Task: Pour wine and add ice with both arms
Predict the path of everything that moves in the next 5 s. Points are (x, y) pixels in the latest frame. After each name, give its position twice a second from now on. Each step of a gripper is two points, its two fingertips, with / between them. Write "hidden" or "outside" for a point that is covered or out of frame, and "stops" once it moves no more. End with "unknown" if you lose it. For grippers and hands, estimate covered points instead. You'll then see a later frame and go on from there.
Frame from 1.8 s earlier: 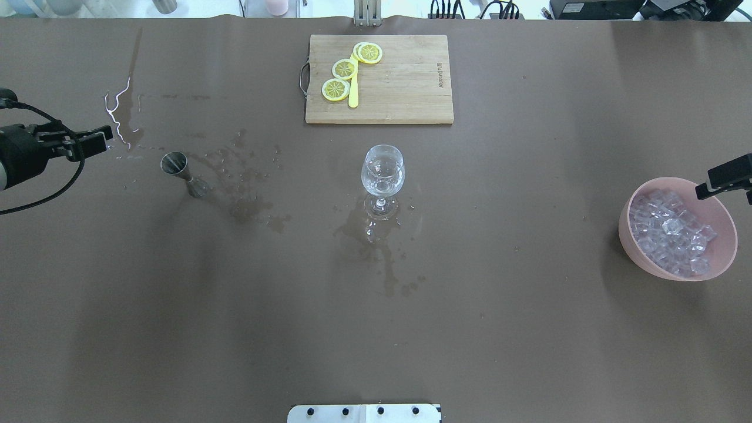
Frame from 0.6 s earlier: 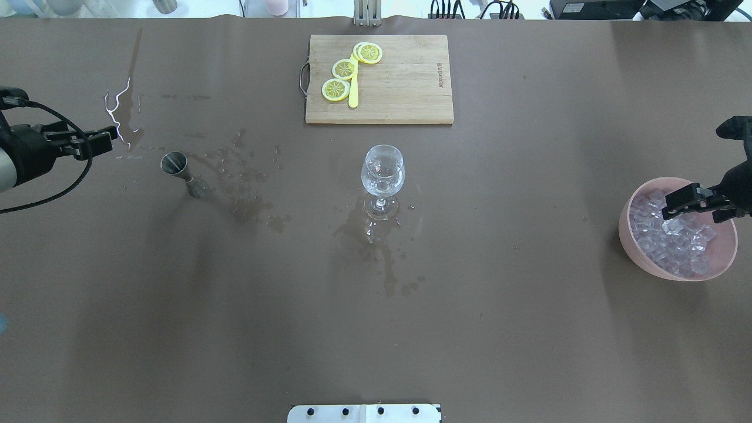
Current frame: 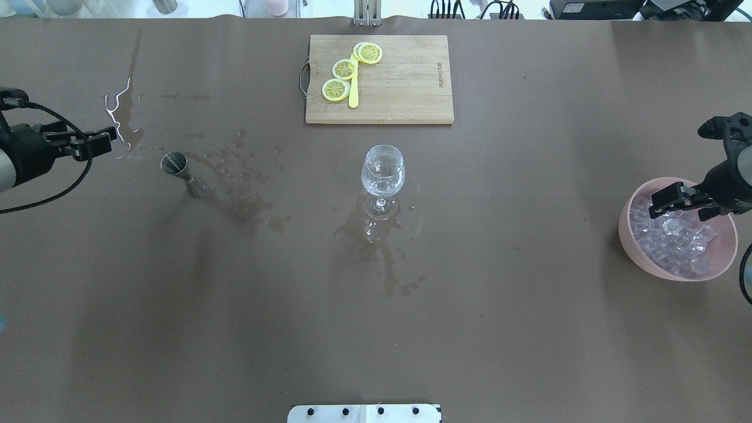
clear ice cube: (664, 226) (664, 226) (664, 226) (664, 226) (664, 226) (664, 226) (664, 226) (666, 223) (670, 218) (670, 199) (664, 165)
robot's left gripper: (68, 125)/(115, 132) (68, 125)/(115, 132) (68, 126)/(114, 133) (67, 127)/(113, 134) (67, 128)/(113, 135) (67, 128)/(113, 135) (65, 129)/(112, 136) (65, 129)/(111, 136) (65, 129)/(111, 136) (58, 123)/(104, 131) (13, 99)/(60, 104)
robot's right gripper: (656, 212)/(703, 214) (656, 215)/(701, 217) (655, 218)/(695, 219) (657, 220)/(690, 221) (658, 222)/(687, 223) (658, 223)/(687, 224) (659, 223)/(689, 224) (659, 224)/(685, 225) (662, 222)/(675, 222) (672, 189)/(685, 191) (656, 155)/(669, 156)

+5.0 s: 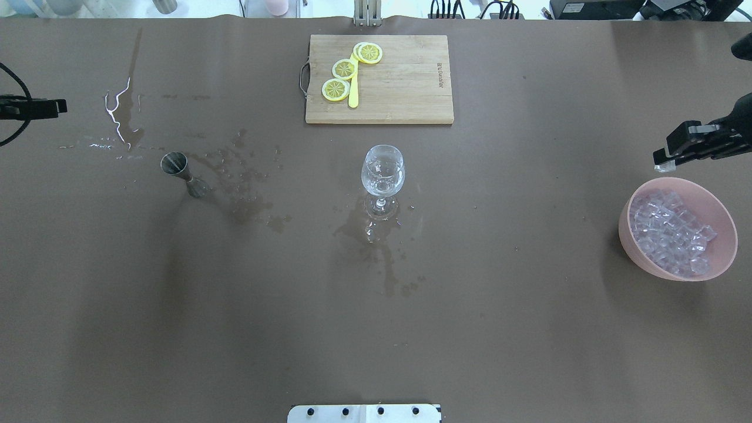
clear ice cube: (666, 166) (630, 148) (554, 144) (478, 147) (428, 148) (394, 148) (385, 152) (384, 166) (383, 177) stops
robot's left gripper: (15, 100)/(63, 105) outside/(38, 105) outside/(25, 100) outside/(19, 96) outside outside outside outside outside outside outside
robot's right gripper: (657, 157)/(670, 158) (621, 139)/(634, 139) (550, 122)/(564, 121) (465, 143)/(479, 143) (419, 143)/(434, 143) (385, 141)/(399, 141) (377, 145)/(391, 146) (380, 150)/(402, 150) (388, 139)/(439, 140) (511, 101)/(564, 93) (645, 113)/(698, 100)

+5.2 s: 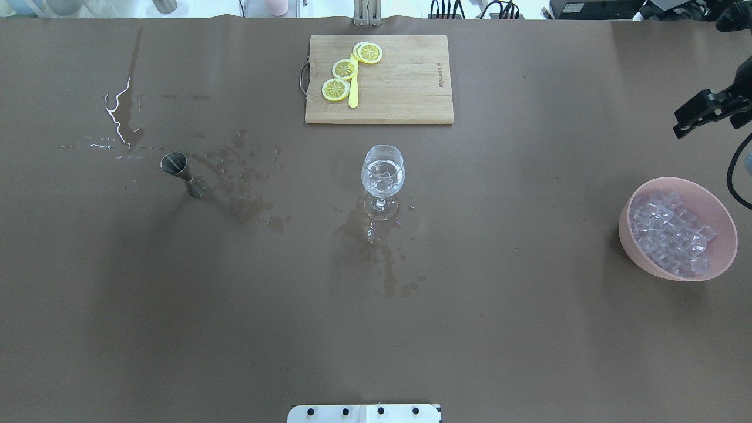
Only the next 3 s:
robot's right gripper: (684, 130)/(738, 120) outside outside outside outside outside outside

